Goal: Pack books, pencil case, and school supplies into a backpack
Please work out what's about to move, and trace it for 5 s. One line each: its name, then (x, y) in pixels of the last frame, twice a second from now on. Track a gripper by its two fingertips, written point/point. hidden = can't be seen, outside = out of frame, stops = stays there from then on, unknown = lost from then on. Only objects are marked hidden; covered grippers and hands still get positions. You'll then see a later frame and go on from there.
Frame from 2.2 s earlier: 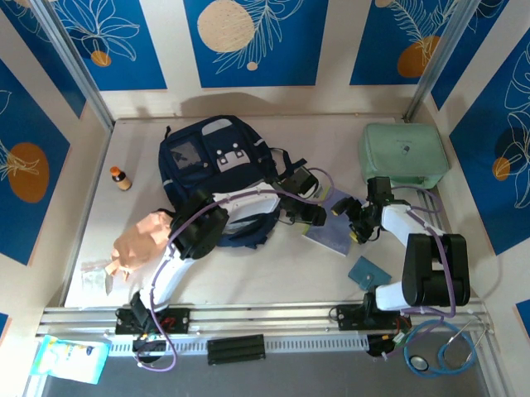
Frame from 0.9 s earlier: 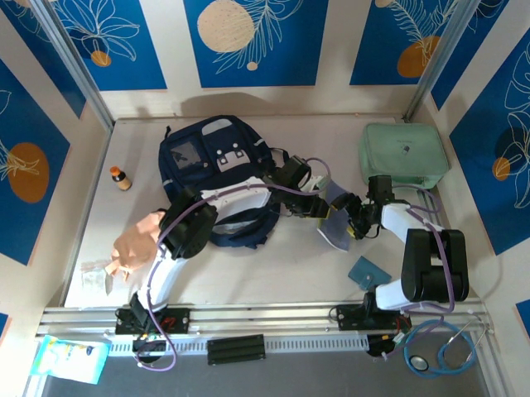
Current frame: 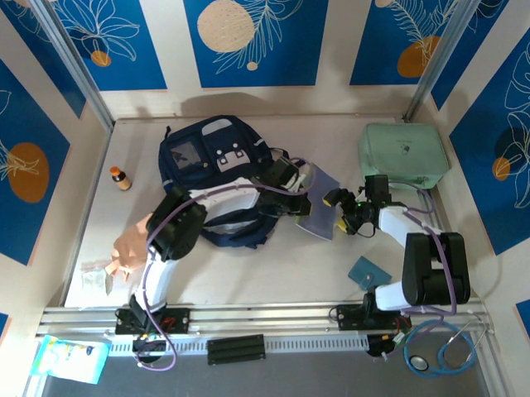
navy blue backpack: (220, 179) (220, 179) (220, 179) (220, 179) (220, 179) (220, 179) (220, 179) (220, 179) (223, 176) (227, 174) (234, 176)
purple notebook with yellow spine: (316, 201) (272, 159) (265, 149) (266, 147) (293, 150) (322, 160) (324, 165) (326, 170) (302, 183) (277, 190) (252, 175)
left gripper: (309, 208)/(307, 210) (271, 174)/(269, 177) (267, 164)/(266, 168) (262, 163)/(261, 169) (251, 175)/(250, 187) (256, 199)/(246, 206) (259, 212)/(248, 215) (254, 213)/(251, 214) (251, 191)/(248, 193) (249, 174)/(247, 177) (252, 164)/(250, 166)
right gripper: (325, 201)/(340, 225) (301, 179)/(309, 201) (286, 166)/(289, 183) (284, 161)/(285, 166) (307, 162)/(309, 166) (332, 172)/(334, 175) (334, 176)/(335, 179) (335, 180)/(337, 184) (317, 192)/(319, 196) (295, 197)/(296, 201) (270, 178)/(272, 182)

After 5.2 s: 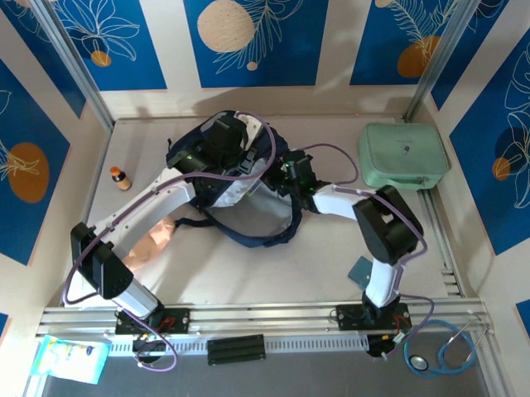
navy blue backpack: (236, 176) (238, 175) (238, 175) (240, 179) (240, 180) (239, 180) (239, 180) (238, 175) (239, 167) (245, 166) (248, 166)
left gripper: (253, 160)/(251, 163) (257, 157)/(254, 159) (259, 156)/(256, 159) (276, 172)/(269, 177) (247, 188)/(242, 196) (200, 201)/(199, 213) (202, 199)/(199, 212) (205, 195)/(204, 199) (218, 193)/(216, 197) (228, 193)/(226, 197) (235, 188)/(233, 192)
right gripper: (262, 171)/(263, 175) (248, 170)/(253, 182) (267, 179)/(275, 196) (300, 186)/(310, 203) (298, 193)/(310, 210) (285, 201)/(298, 218) (281, 206)/(298, 224) (279, 189)/(295, 208) (291, 164)/(301, 181) (282, 185)/(290, 196) (247, 209)/(256, 214)

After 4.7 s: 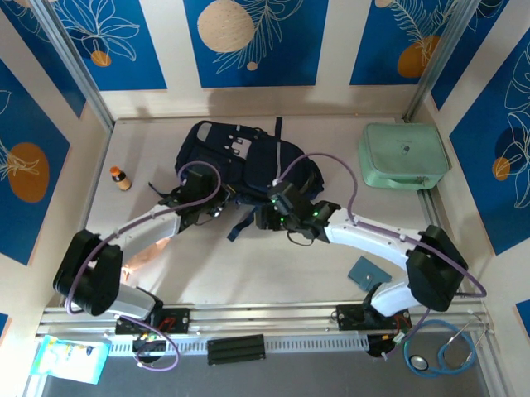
left gripper: (232, 190)/(230, 194) (237, 186)/(235, 190) (239, 186)/(238, 190) (241, 187)/(239, 191) (242, 188)/(240, 192) (241, 189)/(240, 193) (239, 191)/(237, 196) (227, 188)/(225, 192) (205, 183)/(204, 187) (211, 197)/(205, 217) (220, 201)/(217, 215)
right gripper: (258, 215)/(266, 220) (238, 204)/(248, 208) (241, 202)/(246, 203) (253, 205)/(258, 206) (266, 208)/(269, 209) (278, 207)/(282, 209) (294, 207)/(297, 208) (291, 212)/(294, 214) (252, 220)/(255, 222) (234, 222)/(238, 225) (237, 222)/(240, 225)

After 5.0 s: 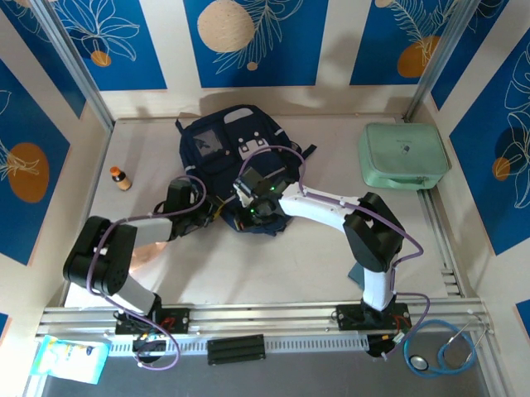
left gripper: (220, 201)/(217, 215) (221, 205)/(218, 212) (221, 206)/(219, 210) (221, 206)/(219, 210) (220, 206)/(218, 210) (221, 204)/(218, 208) (207, 198)/(205, 202) (202, 199)/(198, 207) (202, 201)/(195, 214) (201, 208)/(196, 216) (199, 211)/(197, 214)
right gripper: (237, 222)/(240, 225) (251, 223)/(254, 225) (262, 221)/(265, 223) (265, 220)/(268, 222) (269, 219)/(272, 220) (284, 210)/(287, 212) (258, 228)/(261, 230) (241, 231)/(244, 233) (229, 228)/(232, 231) (224, 231)/(227, 233) (250, 227)/(253, 230)

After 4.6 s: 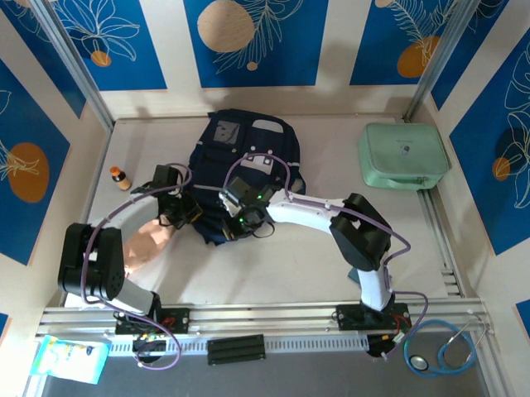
left gripper: (200, 211)/(198, 214) (199, 211)/(196, 214) (197, 209)/(195, 213) (200, 209)/(198, 212) (211, 213)/(208, 216) (226, 208)/(217, 215) (248, 217)/(236, 220) (246, 220)/(232, 218) (239, 215)/(235, 215) (238, 208)/(234, 208) (237, 209)/(234, 209)
right gripper: (226, 233)/(229, 236) (256, 226)/(259, 228) (282, 214)/(285, 216) (288, 197)/(292, 199) (286, 199)/(290, 201) (293, 192)/(297, 198) (296, 186)/(302, 194) (296, 186)/(301, 194) (298, 184)/(304, 193) (293, 176)/(300, 185) (284, 158)/(293, 168)

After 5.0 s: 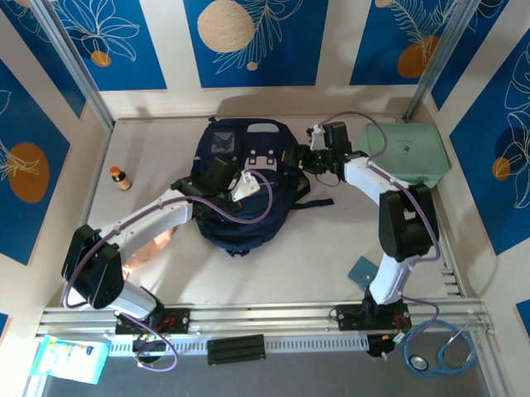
navy blue backpack: (248, 182) (247, 183) (246, 183) (246, 183) (246, 183) (248, 182) (253, 179) stops
left gripper: (237, 209)/(234, 209) (237, 210)/(234, 210) (237, 210)/(234, 210) (237, 210)/(234, 210) (237, 210)/(234, 210) (240, 207)/(237, 207) (249, 199)/(245, 200) (254, 194)/(251, 196) (253, 196)/(249, 198) (252, 197)/(249, 198) (256, 195)/(248, 202)
right gripper: (283, 156)/(292, 166) (282, 166)/(291, 172) (285, 172)/(290, 175) (284, 176)/(287, 178) (285, 178)/(288, 181) (281, 194)/(283, 197) (274, 204)/(277, 207) (263, 211)/(268, 215) (290, 189)/(296, 200) (283, 172)/(294, 189) (276, 173)/(287, 187)

